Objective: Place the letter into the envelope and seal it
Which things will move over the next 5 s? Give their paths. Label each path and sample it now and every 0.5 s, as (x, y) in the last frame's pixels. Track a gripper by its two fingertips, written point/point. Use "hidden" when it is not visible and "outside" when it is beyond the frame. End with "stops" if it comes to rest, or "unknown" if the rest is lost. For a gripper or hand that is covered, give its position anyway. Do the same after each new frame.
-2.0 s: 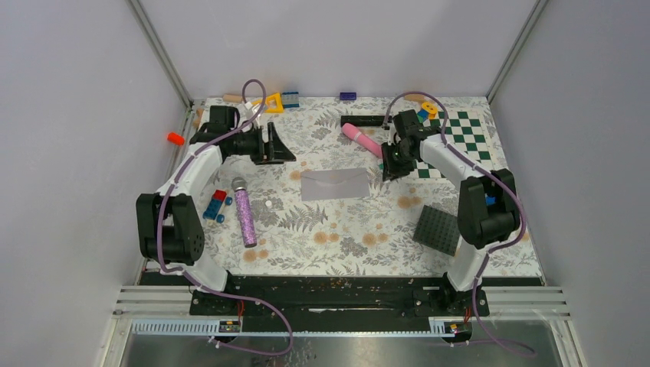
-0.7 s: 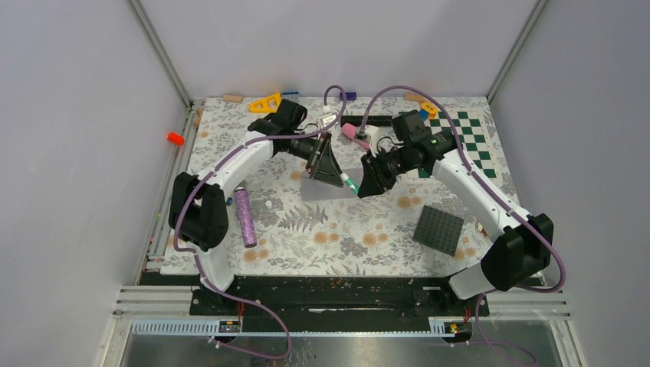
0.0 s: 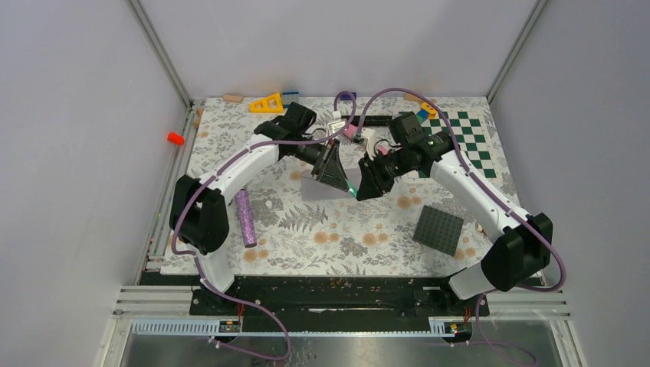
green and white glue stick: (350, 189) (351, 189) (350, 174) (351, 163) (348, 156) (347, 154) (344, 158) (346, 177) (347, 191) stops
robot's left gripper: (350, 185)/(350, 189) (351, 187)/(351, 189) (343, 168)/(344, 169) (344, 158)/(344, 158) (343, 155)/(343, 155) (342, 153)/(342, 152) (336, 152)/(341, 152) (341, 167)/(344, 179) (340, 185)/(343, 198) (343, 193)/(345, 203) (345, 198)/(345, 201)
robot's right gripper: (357, 198)/(359, 195) (357, 201)/(361, 195) (361, 179)/(368, 171) (355, 149)/(355, 153) (348, 154)/(347, 157) (349, 156)/(349, 157) (348, 159)/(349, 160) (353, 174)/(354, 173) (353, 193)/(354, 191) stops

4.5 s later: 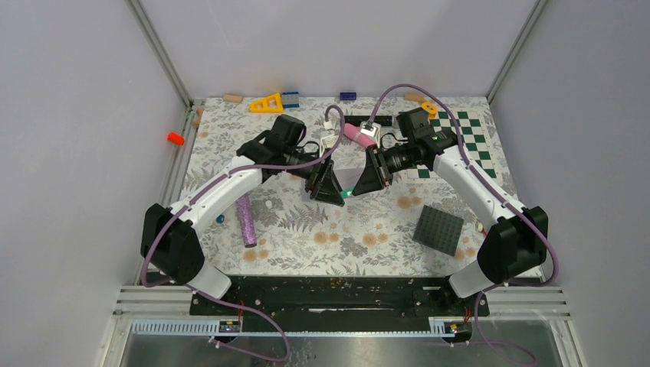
robot's left gripper: (343, 193)/(345, 202) (345, 198)/(345, 200) (342, 197)/(343, 200) (338, 196)/(340, 200) (338, 196)/(339, 200) (338, 197)/(339, 201) (344, 209)/(344, 212) (344, 213)/(344, 215) (339, 196)/(341, 199) stops
robot's right gripper: (353, 193)/(354, 191) (353, 194)/(354, 192) (361, 180)/(365, 179) (358, 182)/(363, 187) (353, 189)/(356, 192) (353, 189)/(355, 191) (359, 200)/(360, 199) (363, 210)/(365, 198) (356, 188)/(362, 191) (353, 183)/(358, 187) (353, 183)/(357, 187)

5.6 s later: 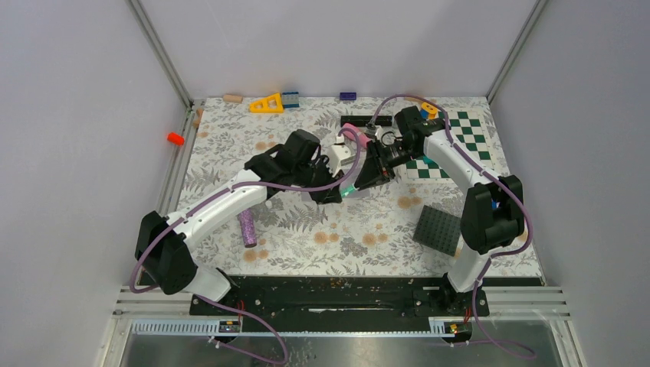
green and white glue stick: (348, 191) (356, 206) (356, 216) (352, 198) (350, 192) (353, 192) (355, 197) (356, 201) (354, 204) (353, 198) (354, 196)
robot's left gripper: (340, 196)/(342, 200) (349, 213)/(349, 216) (349, 221)/(349, 223) (343, 202)/(345, 205) (339, 194)/(342, 197) (342, 198)/(345, 202) (343, 202)/(346, 206) (351, 210)/(352, 213) (348, 217)/(349, 219) (343, 200)/(345, 204) (342, 199)/(344, 203)
robot's right gripper: (355, 186)/(357, 188) (365, 202)/(366, 201) (368, 213)/(370, 202) (361, 190)/(368, 192) (356, 190)/(364, 195) (357, 188)/(361, 191) (358, 190)/(360, 191) (367, 198)/(368, 197) (366, 195)/(370, 192) (361, 189)/(365, 195) (359, 191)/(363, 197)

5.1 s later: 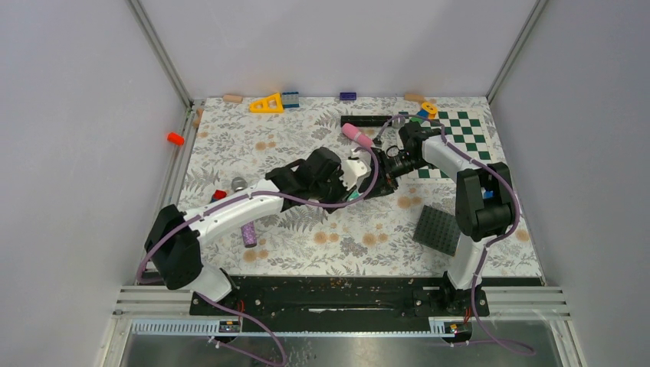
green and white glue stick: (354, 196) (357, 198) (358, 198) (361, 204) (357, 201) (355, 199) (358, 197) (359, 197) (360, 197) (360, 202) (362, 211)
robot's left gripper: (343, 200)/(345, 204) (344, 202)/(347, 206) (346, 205)/(349, 209) (354, 210)/(355, 213) (351, 225)/(352, 227) (348, 205)/(350, 209) (344, 200)/(346, 203) (346, 202)/(348, 206) (346, 203)/(348, 207) (346, 203)/(348, 207) (349, 208)/(352, 212)
robot's right gripper: (359, 191)/(363, 197) (360, 191)/(362, 195) (361, 193)/(364, 196) (368, 197)/(369, 197) (367, 207)/(370, 202) (364, 189)/(370, 195) (362, 189)/(368, 196) (362, 189)/(366, 194) (362, 190)/(365, 195) (361, 192)/(364, 196) (365, 197)/(366, 199)

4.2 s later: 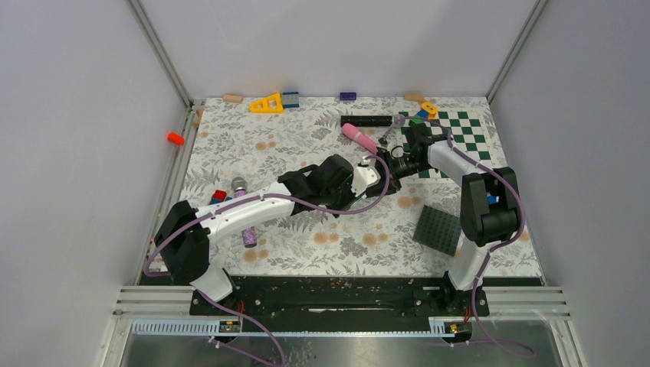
green and white glue stick: (360, 197) (361, 205) (362, 214) (364, 223) (361, 212) (358, 201) (358, 198) (360, 199) (361, 204) (362, 211) (359, 213)
robot's left gripper: (346, 203)/(348, 207) (346, 203)/(348, 207) (352, 213)/(353, 217) (354, 229)/(354, 232) (350, 208)/(351, 211) (346, 200)/(348, 204) (348, 202)/(350, 207) (348, 203)/(350, 207) (350, 206)/(352, 210) (356, 221)/(357, 224) (351, 221)/(352, 224)
robot's right gripper: (362, 191)/(365, 195) (361, 193)/(363, 196) (367, 202)/(368, 202) (371, 211)/(374, 204) (367, 193)/(373, 197) (363, 191)/(368, 198) (362, 190)/(366, 195) (362, 193)/(365, 198) (364, 197)/(365, 199) (370, 211)/(370, 210) (366, 206)/(371, 205)

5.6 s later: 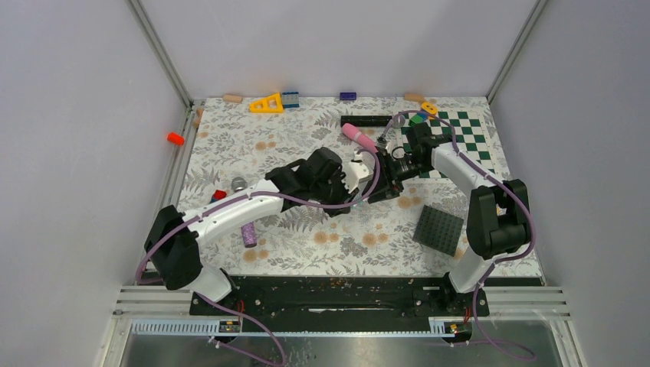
green and white glue stick: (356, 200) (357, 201) (359, 203) (360, 206) stops
robot's left gripper: (347, 206)/(349, 210) (347, 205)/(349, 209) (348, 207)/(350, 211) (350, 212)/(352, 216) (353, 222)/(354, 225) (353, 220)/(354, 223) (353, 217)/(354, 220) (326, 184)/(339, 200) (277, 179)/(297, 196) (261, 192)/(275, 204) (263, 202)/(271, 208)
robot's right gripper: (362, 196)/(368, 201) (362, 195)/(366, 200) (363, 196)/(366, 200) (365, 202)/(366, 204) (364, 209)/(368, 207) (359, 211)/(364, 210) (360, 213)/(362, 213) (360, 213)/(363, 212) (363, 210)/(366, 209) stops

